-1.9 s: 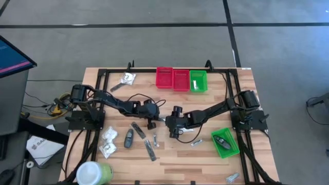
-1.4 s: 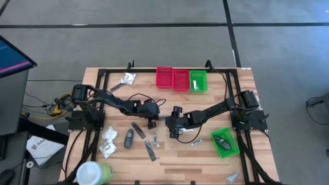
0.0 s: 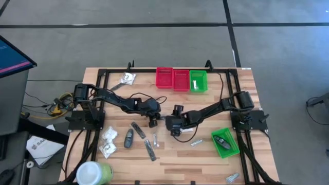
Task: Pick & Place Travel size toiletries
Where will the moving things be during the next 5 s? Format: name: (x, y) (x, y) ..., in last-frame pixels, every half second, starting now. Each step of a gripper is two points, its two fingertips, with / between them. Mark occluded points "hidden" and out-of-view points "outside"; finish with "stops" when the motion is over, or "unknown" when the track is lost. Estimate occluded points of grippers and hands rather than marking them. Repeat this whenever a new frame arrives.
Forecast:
black comb in clear wrapper: (163, 118) (163, 117) (163, 117) (163, 117) (168, 102) (173, 87) (180, 73) (177, 77) (176, 78) (176, 80) hidden
robot's left gripper: (158, 117)/(158, 117) (158, 118)/(158, 118) (158, 118)/(158, 118) (159, 115)/(159, 115) (151, 101)/(151, 101) stops
robot's right gripper: (171, 121)/(172, 114) (170, 116)/(171, 112) (170, 116)/(171, 113) (170, 115)/(170, 115) (172, 111)/(172, 111) (172, 96)/(172, 96) (183, 79)/(183, 79) (181, 82)/(181, 82) (179, 81)/(181, 80) (177, 80)/(180, 78) (173, 83)/(176, 80)

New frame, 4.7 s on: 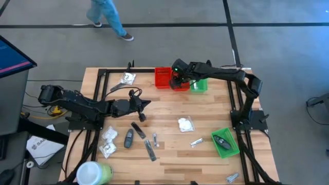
robot's left gripper: (151, 101)/(151, 101) (151, 101)/(151, 101) (152, 103)/(152, 103) (154, 106)/(154, 106) (149, 97)/(149, 97) (143, 77)/(143, 77) (135, 66)/(135, 66) (132, 68)/(132, 68) (144, 65)/(145, 65) (150, 58)/(150, 58) (133, 39)/(134, 39)
robot's right gripper: (175, 80)/(179, 78) (171, 87)/(174, 84) (175, 108)/(177, 104) (184, 119)/(185, 115) (190, 121)/(192, 119) (190, 117)/(191, 115) (190, 116)/(191, 114) (191, 116)/(191, 115) (191, 117)/(192, 115) (191, 117)/(192, 115) (188, 117)/(189, 116)

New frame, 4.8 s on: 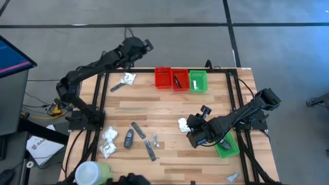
robot's left gripper: (143, 47)/(144, 47) (137, 56)/(137, 55) (135, 60)/(135, 60) (131, 63)/(131, 62) (132, 72)/(132, 72) (134, 79)/(134, 78) (139, 83)/(139, 83) (144, 89)/(144, 88) (147, 81)/(148, 81) (149, 88)/(150, 88) (148, 102)/(148, 102)
robot's right gripper: (190, 117)/(191, 116) (187, 116)/(188, 114) (187, 115)/(188, 113) (183, 115)/(184, 113) stops

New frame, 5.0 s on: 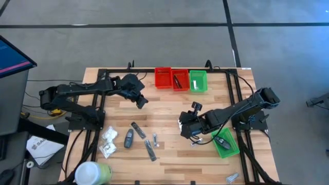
robot's left gripper: (148, 102)/(148, 102) (141, 130)/(141, 130) (133, 152)/(133, 152) (110, 143)/(110, 143) (98, 147)/(98, 147) (87, 166)/(87, 166) (81, 179)/(81, 179) (75, 183)/(75, 183) (80, 181)/(80, 181) (88, 178)/(88, 178) (80, 171)/(80, 171)

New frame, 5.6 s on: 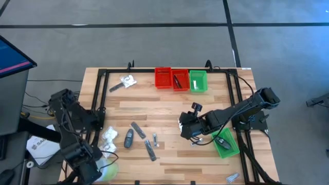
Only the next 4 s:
green canister with white lid: (101, 170) (104, 169) (113, 164) (117, 165) (126, 167) (131, 168) (139, 170) (142, 170) (142, 170)
robot's left gripper: (77, 172)/(77, 172) (83, 173)/(83, 173) (88, 165)/(88, 165) (96, 162)/(96, 162) (109, 162)/(109, 162) (117, 167)/(117, 167) (127, 166)/(127, 166) (131, 157)/(131, 157) (130, 112)/(130, 112)

